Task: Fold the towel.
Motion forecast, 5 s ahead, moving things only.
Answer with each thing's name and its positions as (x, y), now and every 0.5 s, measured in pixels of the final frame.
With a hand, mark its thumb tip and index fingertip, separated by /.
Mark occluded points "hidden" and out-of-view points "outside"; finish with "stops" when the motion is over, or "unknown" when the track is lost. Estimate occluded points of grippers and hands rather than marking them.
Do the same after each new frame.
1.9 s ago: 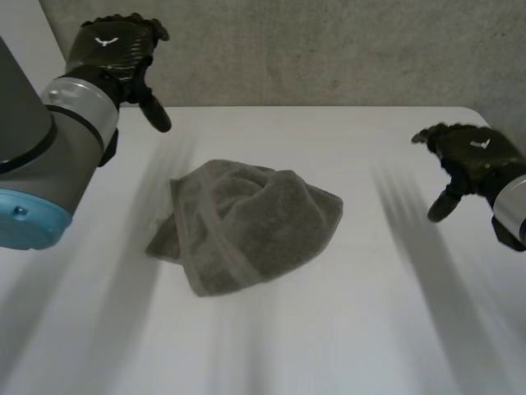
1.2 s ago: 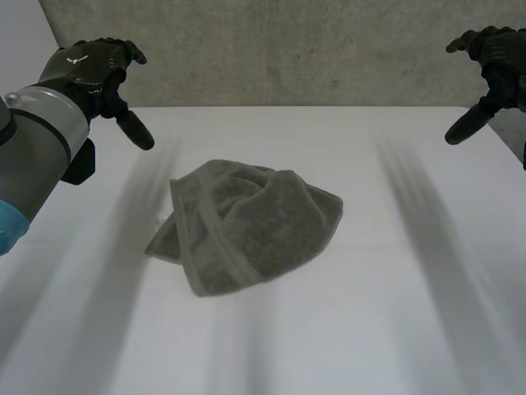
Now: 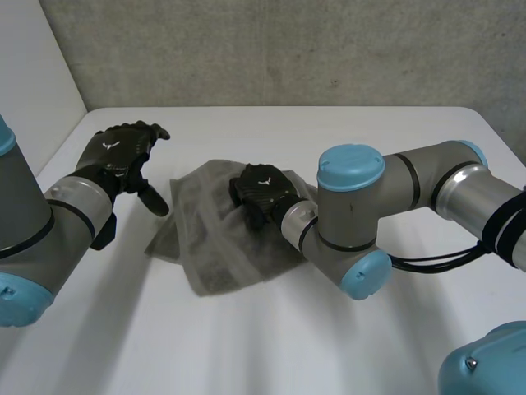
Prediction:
grey towel: (244, 225) (312, 238) (338, 244) (337, 245) (341, 246) (358, 248) (359, 248) (357, 248) (348, 246) (340, 244) (336, 245)
left robot hand: (164, 211)/(168, 137) (164, 216)/(169, 142) (196, 249)/(213, 175) (235, 270)/(261, 198) (264, 275)/(293, 205) (286, 304)/(320, 235) (296, 320)/(328, 258) (291, 318)/(320, 263) (263, 290)/(287, 243) (235, 262)/(254, 222) (228, 259)/(245, 220)
right robot hand: (254, 227)/(236, 202) (393, 225)/(361, 205) (396, 245)/(352, 195) (333, 260)/(296, 200) (364, 221)/(341, 192) (475, 220)/(455, 196) (489, 249)/(460, 196) (482, 267)/(445, 197) (445, 269)/(401, 200) (408, 270)/(356, 202) (388, 281)/(338, 213)

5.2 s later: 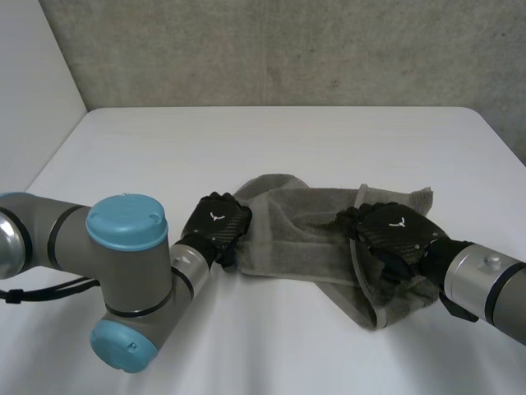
grey towel: (335, 245) (335, 241) (331, 233) (318, 236) (287, 226) (257, 217) (244, 215) (243, 219) (243, 223) (256, 225) (259, 108)
left robot hand: (230, 265)/(247, 225) (216, 236)/(231, 203) (175, 205)/(184, 182) (158, 192)/(166, 165) (132, 178)/(140, 152) (106, 163)/(114, 140) (99, 162)/(107, 140) (104, 171)/(112, 148) (109, 179)/(118, 156) (108, 186)/(117, 162) outside
right robot hand: (385, 288)/(337, 221) (373, 292)/(335, 224) (405, 272)/(381, 233) (440, 280)/(395, 211) (408, 267)/(367, 214) (377, 254)/(340, 218) (360, 244)/(330, 217) (354, 234)/(332, 211) (347, 224)/(333, 206) (401, 225)/(374, 205) outside

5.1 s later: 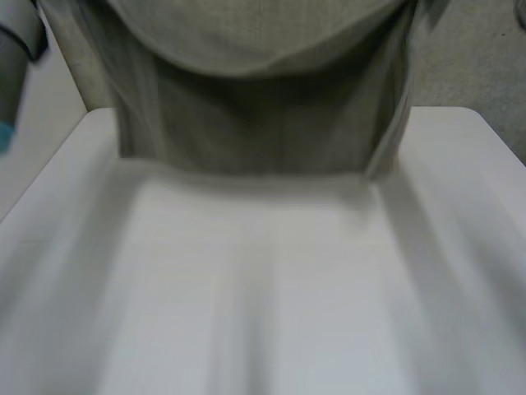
grey towel: (259, 78) (255, 195) (252, 221) (251, 227) stops
left robot hand: outside (104, 177)/(115, 155) (122, 214)/(131, 188) (137, 233)/(157, 186) (162, 249)/(193, 201) (163, 278)/(202, 244) (148, 287)/(193, 251) (143, 286)/(189, 250) (145, 284)/(190, 249) (144, 261)/(188, 219) (152, 246)/(187, 211)
right robot hand: outside (403, 209)/(369, 174) (390, 244)/(365, 216) (388, 250)/(364, 223) (387, 253)/(364, 226) (388, 255)/(365, 228) (386, 258)/(363, 231) stops

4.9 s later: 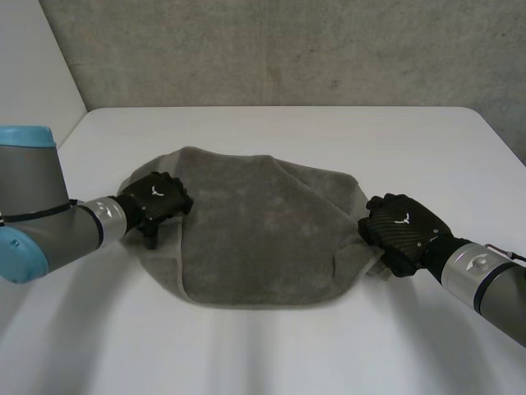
grey towel: (249, 227) (249, 227) (247, 229) (244, 230) (244, 230) (248, 222) (256, 216) (263, 209) (270, 202) (274, 189) (278, 177)
left robot hand: (151, 246)/(190, 207) (154, 244)/(177, 228) (116, 258)/(143, 236) (108, 277)/(132, 256) (111, 289)/(137, 267) (104, 255)/(125, 231) (101, 227)/(118, 204) (98, 200)/(111, 177) (98, 178)/(107, 155) (108, 177)/(118, 151) (118, 176)/(129, 148)
right robot hand: (386, 260)/(363, 233) (387, 261)/(364, 234) (385, 261)/(362, 234) (382, 268)/(359, 242) (382, 268)/(359, 242) (391, 258)/(369, 231) (400, 236)/(377, 209) (409, 214)/(385, 187) (418, 197)/(394, 171) (422, 206)/(401, 181) (426, 214)/(408, 191)

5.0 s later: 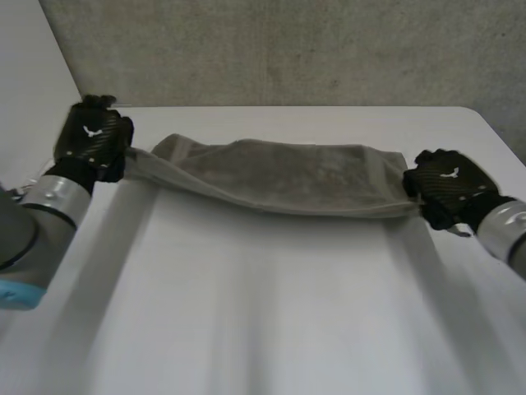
grey towel: (278, 177) (285, 210) (275, 214) (269, 216) (266, 219) (266, 219) (266, 219) (276, 221) (301, 226) (317, 230) (298, 232)
left robot hand: (118, 176)/(129, 148) (118, 194)/(130, 165) (127, 186)/(138, 161) (130, 190)/(142, 161) (127, 193)/(140, 151) (117, 203)/(130, 143) (109, 224)/(124, 160) (113, 231)/(127, 167) (114, 233)/(129, 167) (126, 235)/(141, 168) (180, 238)/(199, 170)
right robot hand: (426, 214)/(408, 191) (441, 194)/(422, 171) (416, 190)/(398, 168) (408, 197)/(388, 167) (414, 200)/(390, 157) (425, 220)/(397, 168) (427, 252)/(399, 211) (425, 230)/(402, 208) (416, 191)/(393, 168) (404, 170)/(380, 143) (383, 222)/(353, 176)

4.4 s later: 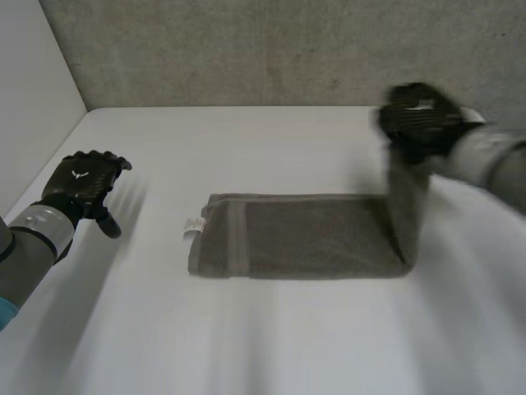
grey towel: (321, 230) (301, 232) (282, 234) (275, 235) (273, 234) (275, 233) (309, 248) (297, 254) (292, 256) stops
left robot hand: (116, 235)/(130, 168) (169, 238)/(187, 170) (222, 241)/(245, 172) (240, 239)/(254, 174) (159, 262)/(171, 195) (171, 249)/(181, 179) (168, 240)/(176, 168) (183, 213)/(187, 137) (246, 219)/(254, 144) (256, 278)/(264, 207) (236, 239)/(243, 162)
right robot hand: (408, 160)/(385, 137) (387, 211)/(358, 169) (366, 263)/(331, 202) (352, 289)/(316, 221) (353, 287)/(317, 221) (367, 270)/(346, 243) (389, 238)/(369, 209) (288, 286)/(255, 252) (336, 267)/(307, 202) (330, 276)/(301, 209) (336, 226)/(311, 150)

